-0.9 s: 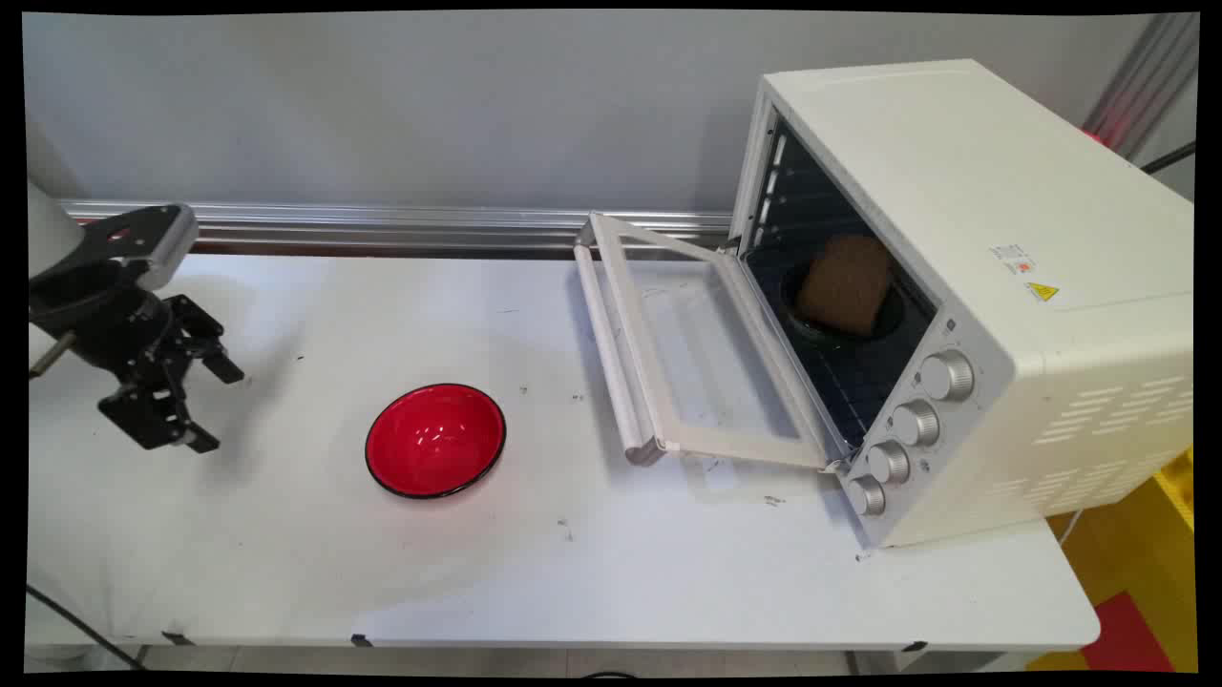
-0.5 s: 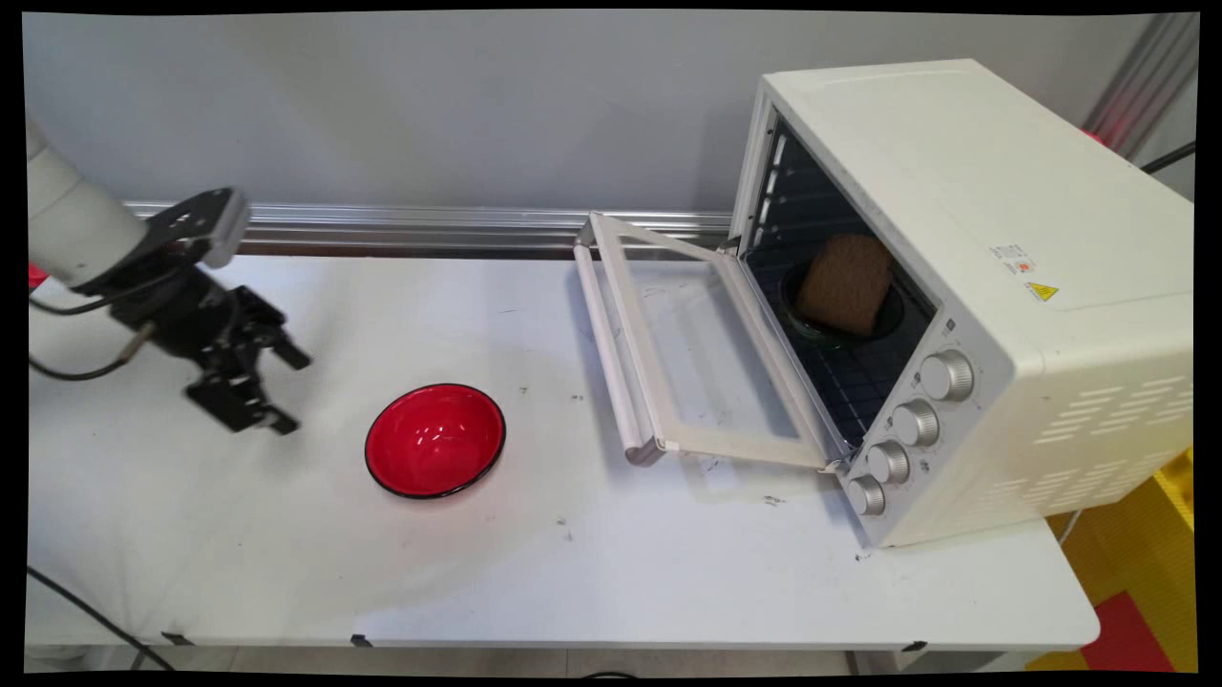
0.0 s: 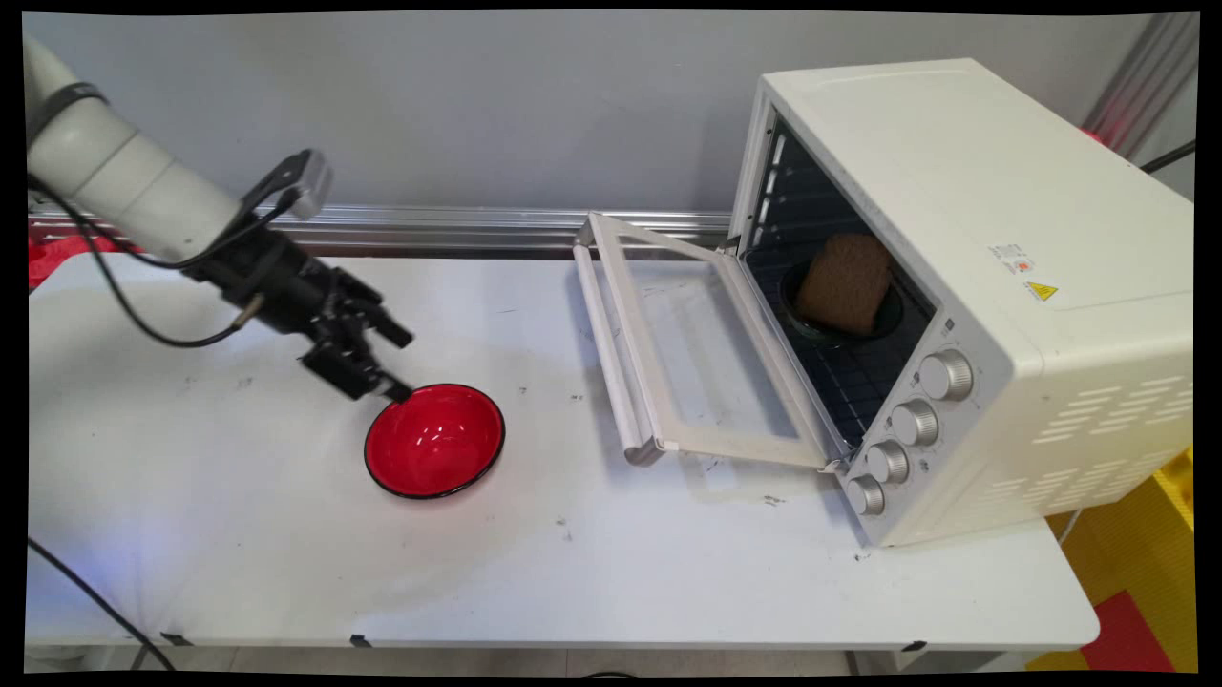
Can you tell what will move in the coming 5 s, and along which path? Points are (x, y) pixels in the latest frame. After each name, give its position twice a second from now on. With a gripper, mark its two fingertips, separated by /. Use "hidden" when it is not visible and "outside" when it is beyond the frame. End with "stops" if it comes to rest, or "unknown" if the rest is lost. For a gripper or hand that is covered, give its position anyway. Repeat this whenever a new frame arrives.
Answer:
oven door with glass window: (697, 343) (697, 343) (697, 343) (697, 343) (697, 343) (697, 343) (700, 339) (702, 334) (723, 317) (760, 298) (812, 282)
black robot gripper: (407, 395)/(409, 340) (466, 359)/(462, 307) (491, 337)/(491, 316) (517, 338)/(520, 331) (546, 355)/(549, 347) (575, 371)/(579, 363) (602, 363)/(605, 356) (628, 354)/(630, 346) (664, 325)/(665, 318) (703, 292)/(705, 285) (737, 263)/(739, 256)

